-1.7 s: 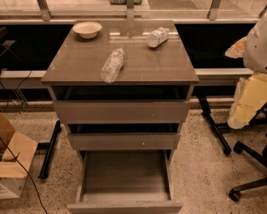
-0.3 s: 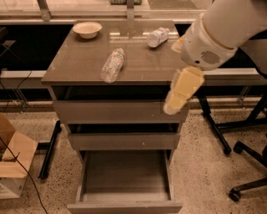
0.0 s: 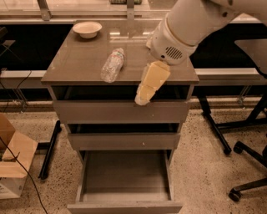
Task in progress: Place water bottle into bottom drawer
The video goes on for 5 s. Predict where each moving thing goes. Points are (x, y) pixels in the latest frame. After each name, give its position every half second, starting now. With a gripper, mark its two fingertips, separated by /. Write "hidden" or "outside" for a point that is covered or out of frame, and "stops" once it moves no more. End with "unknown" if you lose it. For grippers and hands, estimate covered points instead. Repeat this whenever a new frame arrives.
clear plastic water bottle: (113, 65) (113, 65) (113, 65) (113, 65) (113, 65) (113, 65) (113, 65) (113, 64) (112, 61) (112, 58) (115, 56)
robot gripper with yellow fingers: (141, 102)/(148, 44) (135, 101)/(145, 45) (124, 97)/(137, 47) (112, 93)/(127, 51) (105, 90)/(121, 53) (101, 87)/(117, 54) (98, 83)/(115, 52) (95, 78)/(113, 51) (98, 74)/(112, 55) (104, 71)/(114, 58) (110, 69)/(118, 57)

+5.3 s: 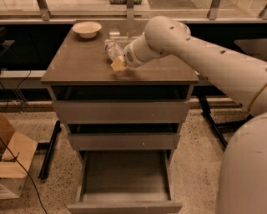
clear plastic water bottle: (116, 54) (117, 57) (116, 68) (111, 97) (107, 125) (103, 145) (103, 147) (108, 156) (114, 165) (118, 171) (118, 171)
robot gripper with yellow fingers: (114, 68)/(121, 57) (117, 75)/(125, 61) (121, 89)/(130, 72) (122, 114)/(126, 96) (122, 140)/(123, 120) (122, 157)/(120, 137) (120, 158)/(118, 140) (123, 167)/(122, 151) (127, 176)/(127, 161) (130, 182)/(130, 167) (128, 182)/(128, 168)

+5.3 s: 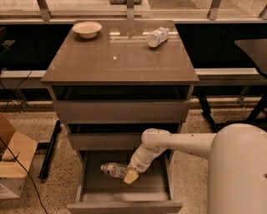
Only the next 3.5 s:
clear plastic water bottle: (117, 171) (117, 173) (118, 176) (118, 183) (117, 189) (116, 192) stops
robot gripper with yellow fingers: (126, 181)/(127, 168) (125, 184)/(127, 171) (125, 186)/(126, 173) (125, 192)/(126, 180) (126, 197)/(127, 185) (126, 201)/(127, 189) stops

